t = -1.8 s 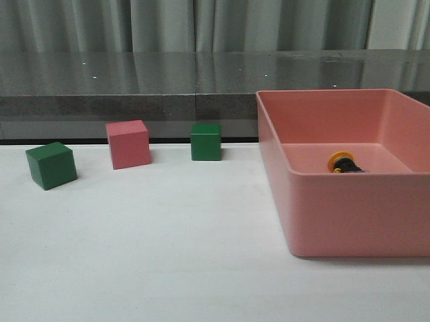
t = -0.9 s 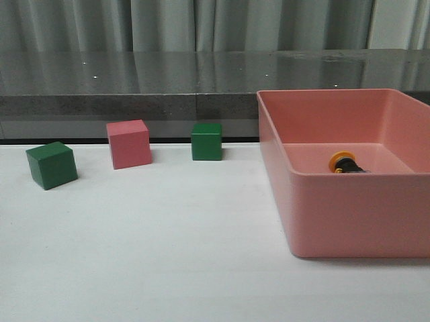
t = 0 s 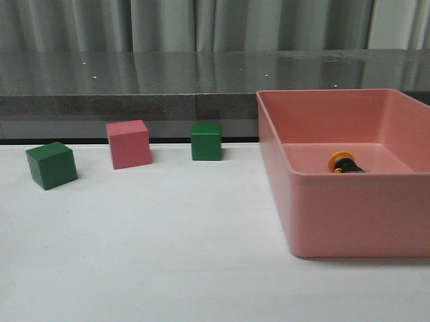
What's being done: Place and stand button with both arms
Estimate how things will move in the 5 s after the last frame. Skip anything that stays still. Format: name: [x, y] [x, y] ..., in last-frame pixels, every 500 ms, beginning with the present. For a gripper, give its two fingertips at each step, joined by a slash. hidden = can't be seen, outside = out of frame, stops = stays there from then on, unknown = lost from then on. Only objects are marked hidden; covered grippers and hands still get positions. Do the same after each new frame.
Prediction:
yellow-capped push button: [350, 168] [350, 168] [350, 168] [353, 170] [295, 66] [201, 94] [148, 179] [144, 205] stops
robot's right gripper: outside outside [375, 121]/[415, 124] [375, 162]/[400, 164] [356, 45]/[379, 48] [220, 61]/[228, 53] [173, 177]/[174, 159] [174, 193]/[174, 175] [170, 172]/[174, 145] outside outside

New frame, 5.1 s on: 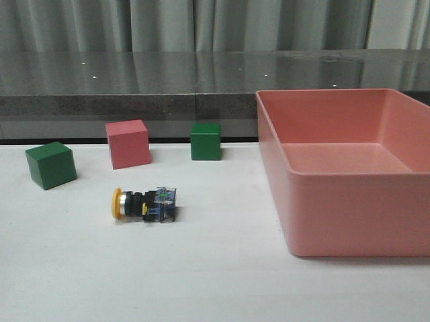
robot's left gripper: outside outside outside outside outside outside [44, 61]/[83, 74] [73, 123]/[100, 147] [125, 105]/[138, 125] [108, 101]/[117, 113] [148, 136]/[144, 160]

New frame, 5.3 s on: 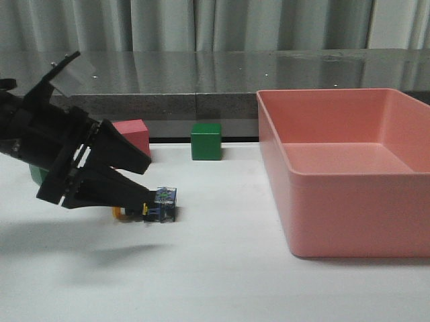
yellow-capped push button: [144, 205] [146, 207] [141, 196] [115, 134] [102, 102] [121, 161] [100, 195] [101, 194] [100, 197] [102, 199] [106, 200]
robot's left gripper: [153, 172]/[148, 197] [146, 203]/[141, 226] [143, 213]/[140, 226] [105, 125]/[100, 135] [89, 86]/[83, 97] [116, 148]/[109, 162] [93, 186]/[83, 202] [92, 185]/[82, 200] [91, 191]/[80, 206] [91, 190]/[80, 206] [100, 176]/[83, 202]

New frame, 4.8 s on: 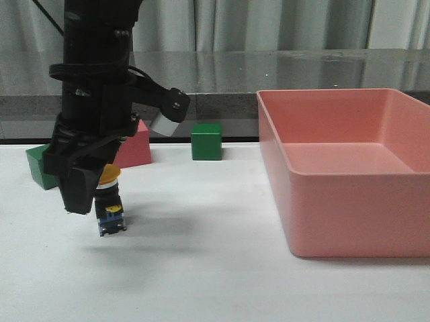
robot's left gripper: [94, 185]/[77, 210] [101, 167]/[84, 193] [63, 84]/[54, 108] outside outside stops

